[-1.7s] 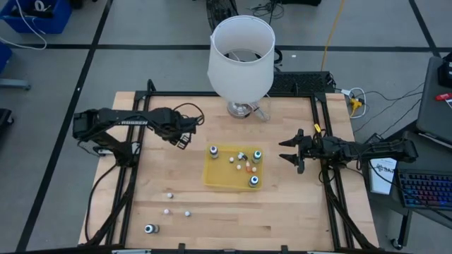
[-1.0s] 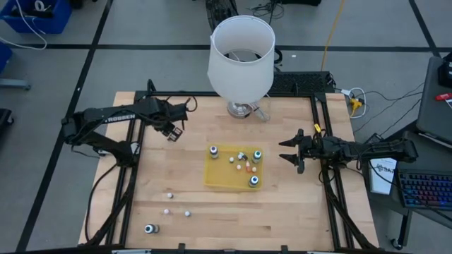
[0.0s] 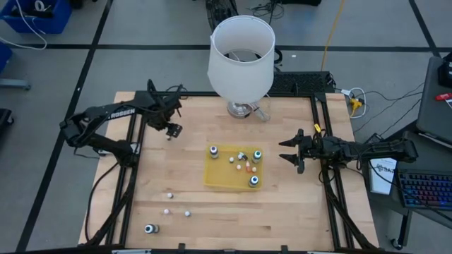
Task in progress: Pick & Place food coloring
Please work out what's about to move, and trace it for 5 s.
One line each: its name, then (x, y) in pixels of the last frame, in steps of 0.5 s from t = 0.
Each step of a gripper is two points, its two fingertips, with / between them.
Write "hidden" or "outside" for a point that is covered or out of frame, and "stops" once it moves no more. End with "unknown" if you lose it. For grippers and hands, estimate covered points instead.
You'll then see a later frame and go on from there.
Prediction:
robot's left gripper: (162, 129)/(172, 134) (164, 136)/(173, 141) (164, 136)/(173, 141) (166, 134)/(174, 140) (166, 134)/(174, 140) (166, 134)/(174, 140) (169, 136)/(172, 139) (168, 139)/(170, 141) (191, 143)/(193, 145) (221, 167)/(221, 169) (227, 176)/(228, 179)

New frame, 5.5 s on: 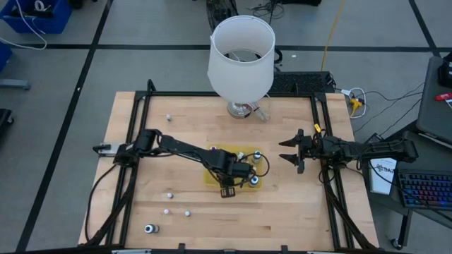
robot's left gripper: (228, 177)/(229, 183) (229, 170)/(230, 180) (198, 132)/(203, 142) (170, 116)/(178, 120) (167, 116)/(175, 119) (167, 115)/(175, 117) (167, 115)/(175, 117) (167, 117)/(175, 119) (167, 115)/(175, 118) (166, 116)/(174, 119) (169, 117)/(171, 118)

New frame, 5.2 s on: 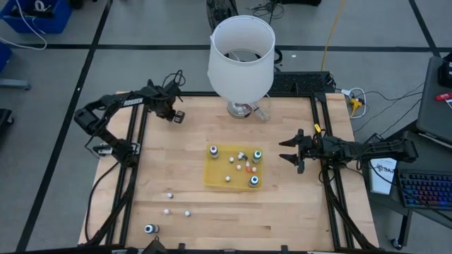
robot's left gripper: (171, 118)/(172, 119) (186, 132)/(187, 134) (214, 160)/(215, 162) (221, 175)/(222, 178) (220, 181)/(221, 184) (219, 181)/(220, 186) (219, 178)/(220, 184) (187, 174)/(191, 179) (168, 194)/(178, 200) (165, 194)/(175, 198) (165, 194)/(174, 199)

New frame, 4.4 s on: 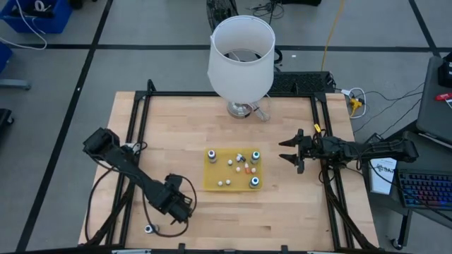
robot's left gripper: (165, 194)/(175, 199) (166, 194)/(175, 198) (165, 194)/(174, 199) (169, 195)/(172, 197) (181, 193)/(183, 195) (204, 172)/(205, 174) (217, 173)/(219, 175) (221, 174)/(224, 177) (221, 174)/(227, 180) (219, 182)/(224, 189) (199, 212)/(205, 218)

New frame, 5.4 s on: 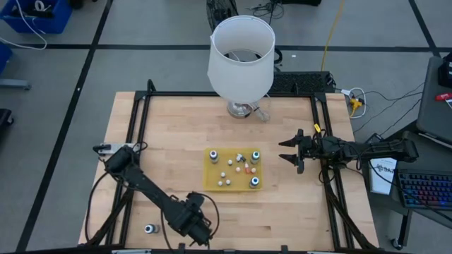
robot's left gripper: (186, 211)/(193, 216) (183, 211)/(190, 216) (185, 211)/(191, 217) (184, 214)/(190, 218) (191, 213)/(192, 215) (204, 205)/(205, 207) (222, 174)/(223, 175) (227, 167)/(228, 169) (222, 170)/(223, 172) (223, 167)/(224, 168) (222, 166)/(228, 170)

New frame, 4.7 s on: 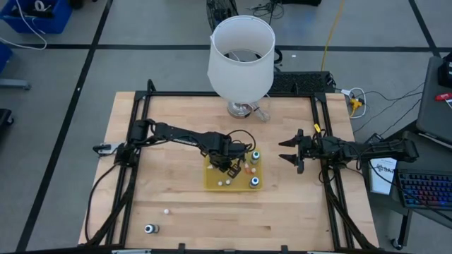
robot's left gripper: (223, 167)/(225, 168) (224, 166)/(231, 171) (226, 168)/(232, 173) (190, 202)/(196, 209) (169, 208)/(175, 214) (165, 207)/(171, 212) (165, 212)/(172, 216) (165, 215)/(171, 220) (164, 216)/(170, 220) (170, 214)/(172, 215) (196, 188)/(198, 190)

